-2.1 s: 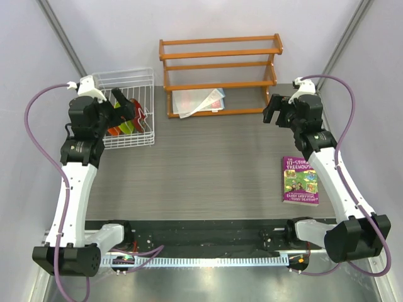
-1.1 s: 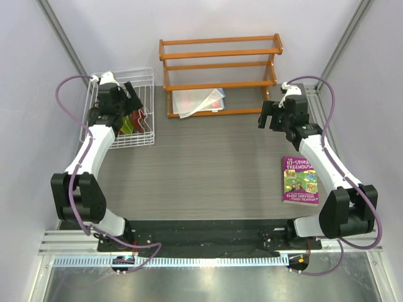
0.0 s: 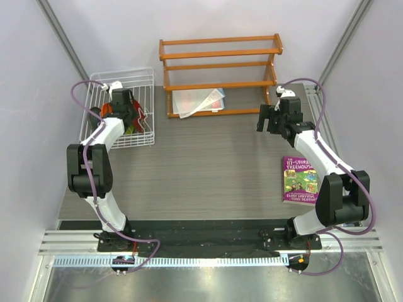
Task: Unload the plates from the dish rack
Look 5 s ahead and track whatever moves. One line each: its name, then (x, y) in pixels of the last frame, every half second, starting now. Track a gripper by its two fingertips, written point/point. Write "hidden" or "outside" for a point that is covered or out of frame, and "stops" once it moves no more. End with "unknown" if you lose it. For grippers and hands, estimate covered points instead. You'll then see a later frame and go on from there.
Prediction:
red floral plate: (137, 116) (137, 115) (133, 110) (141, 103) (167, 108) (189, 118) (191, 118) (201, 122) (221, 134) (224, 155) (217, 157)
robot's left gripper: (129, 114)/(132, 113) (130, 114)/(130, 114) (125, 108)/(125, 108) (125, 100)/(125, 100) (162, 113)/(163, 113) (177, 115)/(177, 115) (179, 119)/(180, 119) (183, 119)/(183, 119) (150, 120)/(171, 116) (122, 121)/(145, 115) (121, 123)/(143, 116)
robot's right gripper: (258, 125)/(279, 127) (258, 125)/(279, 127) (258, 125)/(279, 127) (254, 126)/(274, 128) (236, 121)/(248, 126) (212, 125)/(220, 130) (205, 119)/(206, 124) (203, 122)/(203, 123) (232, 133)/(234, 134) (235, 155)/(237, 155) (227, 155)/(229, 155)

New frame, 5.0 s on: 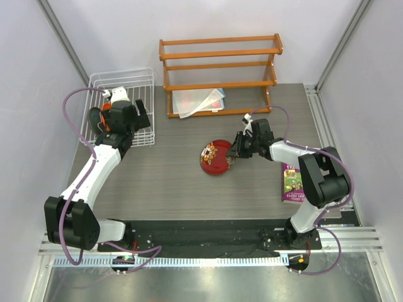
lime green plate: hidden hidden hidden hidden (124, 118) (124, 118) (125, 115) (117, 103) (130, 106) (143, 111) (151, 116)
robot's left gripper: (121, 123)/(143, 116) (121, 123)/(143, 116) (121, 123)/(143, 117) (114, 123)/(136, 116) (113, 121)/(129, 115) (115, 119)/(123, 116) (116, 119)/(118, 118) (109, 105)/(110, 104) (125, 115)/(127, 115) (136, 118)/(137, 117) (142, 121)/(143, 120)
robot's right gripper: (227, 155)/(229, 155) (228, 153)/(231, 154) (227, 149)/(236, 151) (239, 152)/(251, 155) (245, 150)/(257, 152) (245, 148)/(257, 150) (245, 149)/(257, 151) (239, 143)/(254, 144) (191, 116)/(202, 116) (160, 117)/(168, 118) (155, 117)/(161, 118)

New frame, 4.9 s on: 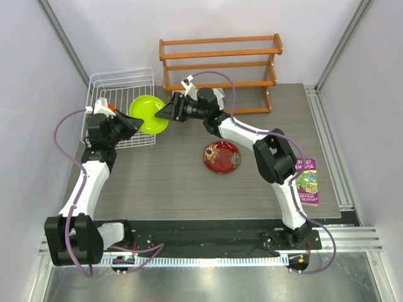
lime green plate: (149, 115) (156, 120) (215, 121) (229, 155) (224, 155) stops
orange plate: (112, 120) (112, 120) (112, 120) (112, 120) (112, 120) (112, 120) (112, 120) (112, 120) (113, 120) (112, 116) (105, 106)
robot's left gripper: (141, 121)/(142, 120) (138, 125)/(148, 116) (118, 123)/(136, 113) (109, 129)/(129, 120) (108, 129)/(129, 120) (103, 128)/(124, 119) (102, 123)/(120, 115) (99, 117)/(111, 111) (102, 118)/(111, 114) (107, 119)/(108, 119) (96, 107)/(97, 106)
robot's right gripper: (155, 116)/(162, 117) (168, 121)/(168, 121) (226, 125)/(227, 125) (239, 157)/(240, 157) (232, 156)/(237, 158) (237, 153)/(252, 154) (243, 146)/(257, 147) (239, 147)/(252, 148) stops

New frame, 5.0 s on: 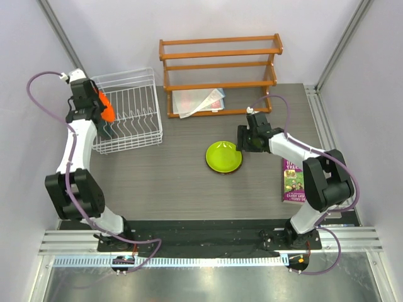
orange plate: (105, 106) (141, 117) (171, 125) (183, 125) (204, 126) (221, 137) (226, 153) (224, 155) stops
robot's left gripper: (95, 106)/(96, 105) (132, 121)/(133, 120) (163, 126)/(163, 126) (165, 127)/(166, 127) (159, 134)/(171, 125) (118, 123)/(139, 112) (114, 131)/(135, 120) (106, 134)/(126, 122) (92, 136)/(110, 123) (95, 129)/(110, 118) (95, 126)/(105, 119)
robot's right gripper: (237, 149)/(249, 149) (204, 131)/(215, 131) (183, 133)/(190, 134) (184, 132)/(185, 132) (209, 132)/(209, 132) (236, 144)/(237, 144) (238, 156)/(239, 156) (230, 155)/(243, 155) (238, 154)/(253, 154) (236, 154)/(249, 154) (234, 155)/(246, 154)

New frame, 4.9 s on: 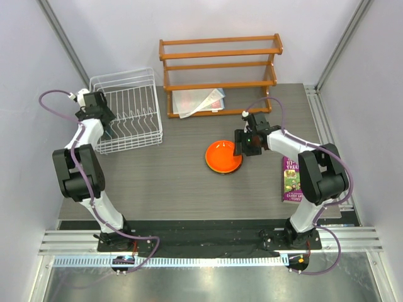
dark teal plate: (103, 125) (103, 125) (103, 125) (104, 124) (101, 120) (97, 111) (126, 110) (175, 121) (196, 127) (204, 132) (223, 138)
robot's left gripper: (95, 126)/(107, 118) (98, 125)/(103, 121) (97, 126)/(101, 124) (98, 127)/(101, 126) (94, 122)/(97, 121) (89, 113)/(91, 112) (117, 112)/(119, 111) (166, 124)/(167, 123) (187, 130)/(189, 129) (193, 135)/(195, 134) (182, 133)/(197, 128)
robot's right gripper: (234, 155)/(246, 155) (234, 155)/(246, 155) (234, 155)/(245, 155) (234, 155)/(245, 155) (234, 155)/(245, 155) (235, 156)/(246, 156) (235, 142)/(250, 142) (215, 140)/(228, 139) (208, 132)/(220, 131) (213, 131)/(213, 131) (232, 138)/(233, 138)

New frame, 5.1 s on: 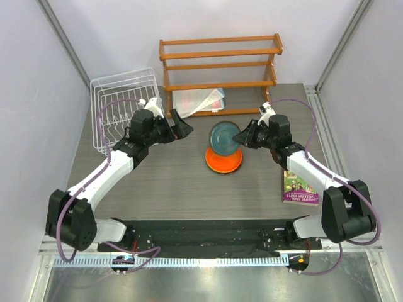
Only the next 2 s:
dark teal plate: (225, 138) (227, 147) (224, 151) (227, 154) (227, 155)
robot's left gripper: (175, 133)/(192, 128) (142, 132)/(164, 127) (137, 134)/(159, 129) (136, 136)/(158, 130) (134, 135)/(156, 129)
robot's right gripper: (235, 138)/(236, 138) (237, 147)/(239, 147) (232, 150)/(234, 150) (230, 151)/(243, 154) (247, 143)/(266, 144)

